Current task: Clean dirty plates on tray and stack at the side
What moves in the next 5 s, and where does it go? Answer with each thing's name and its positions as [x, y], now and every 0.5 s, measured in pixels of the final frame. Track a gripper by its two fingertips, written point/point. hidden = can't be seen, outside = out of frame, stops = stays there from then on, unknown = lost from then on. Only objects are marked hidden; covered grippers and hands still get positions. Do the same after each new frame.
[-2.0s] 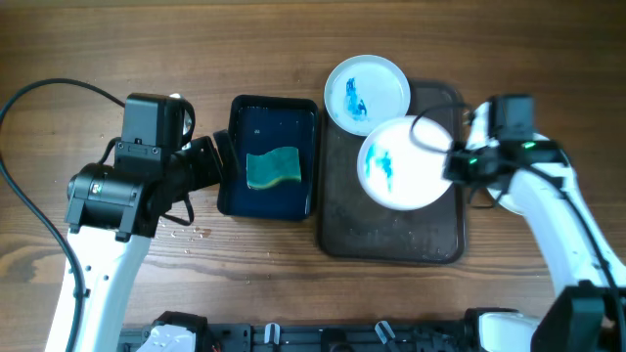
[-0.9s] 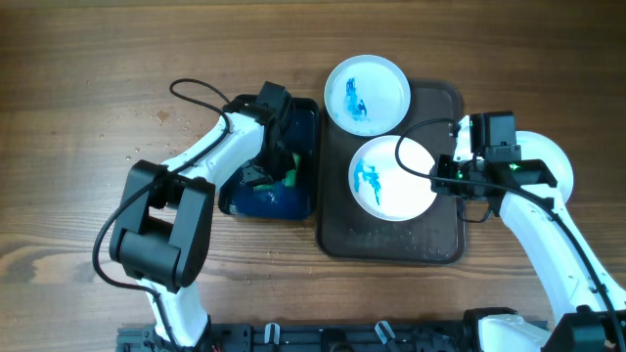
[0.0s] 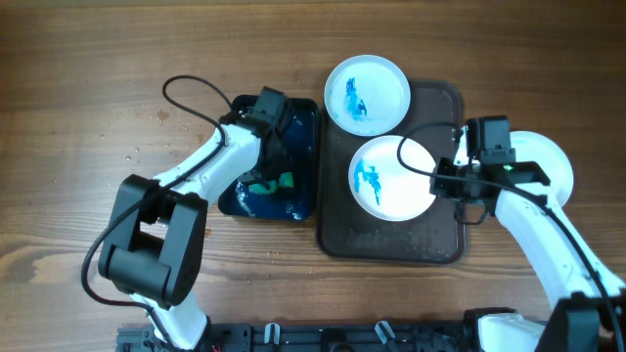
white plate: [393, 178] [388, 174] [382, 170] [378, 168] [376, 169] [374, 170] [369, 174] [364, 179] stops
green and yellow sponge: [272, 180] [329, 165] [363, 159] [363, 164] [360, 169] [357, 174] [382, 158] [371, 162] [341, 160] [313, 149] [285, 137]
robot's left gripper: [270, 174]/[270, 174] [301, 129]/[301, 129] [379, 166]/[379, 166] [348, 155]/[349, 155] [390, 194]/[390, 194] [339, 178]/[339, 178] [387, 154]/[387, 154] [351, 155]/[351, 155] [340, 146]/[340, 146] [275, 129]/[275, 129] [273, 129]/[273, 129]
robot's right gripper: [432, 178]/[448, 182] [425, 175]/[426, 175] [423, 177]/[424, 177] [416, 180]/[416, 180] [417, 180]/[417, 181] [413, 182]/[413, 182] [408, 183]/[409, 183] stops

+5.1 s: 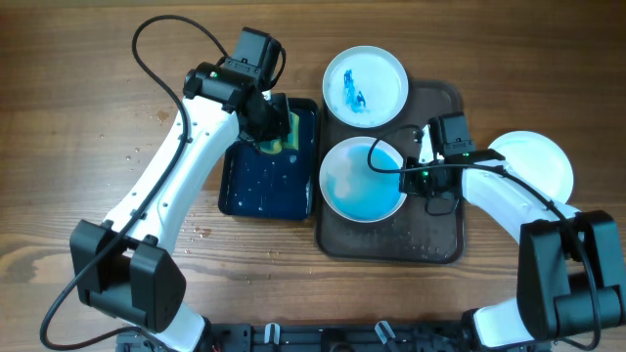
white plate: [363, 180] [363, 180] [367, 183] [355, 169] [312, 121] [288, 92] [293, 91] [298, 92] [306, 104] [315, 115] [403, 94]
green and yellow sponge: [280, 135] [283, 152] [280, 169] [272, 178] stops
robot's left gripper: [273, 129]/[273, 129] [272, 149]/[273, 149] [264, 174]/[269, 174] [222, 141]/[268, 123] [205, 167]/[253, 148] stops
robot's right gripper: [405, 183]/[405, 183] [405, 183]/[406, 183] [405, 182]/[405, 182] [420, 138]/[421, 138] [336, 101]/[336, 101] [330, 85]/[331, 84] [333, 84]/[333, 84] [333, 84]/[333, 84] [332, 82]/[332, 82] [349, 100]/[350, 100] [452, 105]/[453, 105]

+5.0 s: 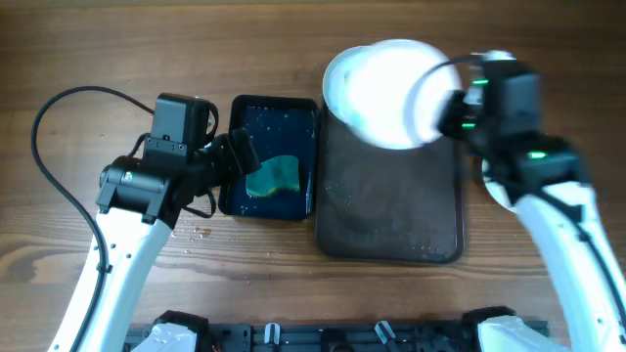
white plate: [403, 94] [532, 152] [528, 170] stops
pale blue plate: [366, 87] [366, 87] [366, 87] [366, 97] [373, 120] [387, 158] [379, 174] stops
green and yellow sponge: [273, 176] [273, 176] [273, 176] [273, 176] [273, 176] [273, 176] [273, 177] [271, 179] [268, 173] [288, 162] [322, 166]
robot's left gripper: [205, 168]/[253, 149] [205, 168]/[253, 149] [205, 168]/[253, 149] [205, 168]/[253, 149] [205, 168]/[253, 149] [209, 162]/[257, 143] [255, 176]/[279, 170] [266, 170]/[266, 170] [261, 179]/[261, 179] [315, 131]/[316, 131] [381, 166]/[381, 166]
robot's right gripper: [452, 105]/[453, 105] [569, 179]/[570, 181] [461, 97]/[480, 101] [389, 93]/[419, 87] [420, 95]/[420, 95] [429, 172]/[430, 173] [428, 167]/[445, 170] [429, 177]/[446, 179] [429, 178]/[447, 182] [412, 187]/[428, 190] [420, 184]/[421, 184]

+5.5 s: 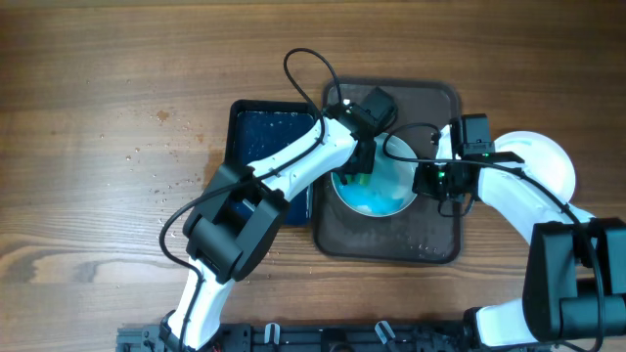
pale blue plate: [376, 174] [379, 174] [378, 176] [377, 177] [377, 179] [372, 180] [380, 186] [377, 189] [375, 182] [336, 149] [303, 123]
green and yellow sponge: [356, 170] [397, 181] [398, 177] [398, 174] [399, 170] [360, 160] [382, 183] [391, 215] [315, 146] [287, 157] [265, 166]
robot's left gripper: [346, 164]/[346, 164] [398, 179]/[398, 179] [348, 184]/[348, 184] [372, 160]/[372, 160] [398, 166]/[398, 166] [352, 157]/[352, 157] [383, 180]/[383, 180] [386, 217]/[386, 217] [309, 141]/[309, 141] [254, 157]/[276, 151] [182, 139]/[229, 113]
robot's right gripper: [417, 184]/[417, 184] [418, 185]/[419, 185] [417, 186]/[417, 186] [417, 187]/[417, 187] [417, 187]/[417, 187] [414, 185]/[415, 185] [421, 187]/[421, 188] [418, 188]/[419, 188] [416, 186]/[416, 186] [425, 148]/[425, 148] [331, 107]/[331, 107]

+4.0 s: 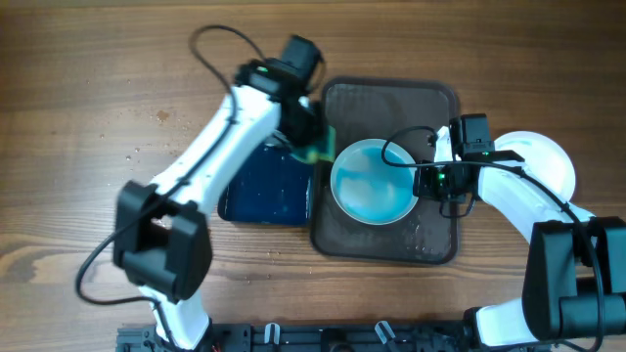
pale blue plate: [375, 182] [336, 149] [303, 123] [293, 123] [283, 122] stops
green and yellow sponge: [315, 146] [287, 157] [265, 166] hidden hidden hidden hidden hidden hidden hidden hidden
robot's left gripper: [309, 141]/[309, 141] [254, 157]/[276, 151] [182, 139]/[229, 113] [163, 147]/[210, 120] stops
robot's right gripper: [416, 186]/[416, 186] [425, 148]/[425, 148] [331, 107]/[331, 107] [306, 109]/[306, 109] stops

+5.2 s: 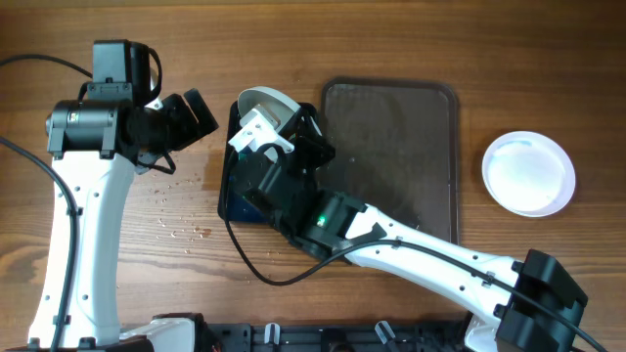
pale blue plate: [279, 122] [304, 123] [328, 123] [473, 101] [527, 158] stops
robot's left gripper: [162, 147]/[210, 120] [162, 147]/[210, 120] [162, 147]/[210, 120] [162, 147]/[210, 120] [162, 147]/[210, 120] [162, 147]/[210, 120] [162, 147]/[210, 120] [162, 147]/[210, 120] [162, 147]/[210, 120] [162, 147]/[210, 120] [151, 141]/[203, 115]
robot's right gripper: [303, 110]/[303, 110] [303, 110]/[303, 110] [326, 117]/[327, 117] [529, 127]/[529, 127] [547, 156]/[564, 178] [383, 167]/[420, 156] [425, 121]/[482, 102] [435, 182]/[488, 170] [424, 188]/[473, 178] stops

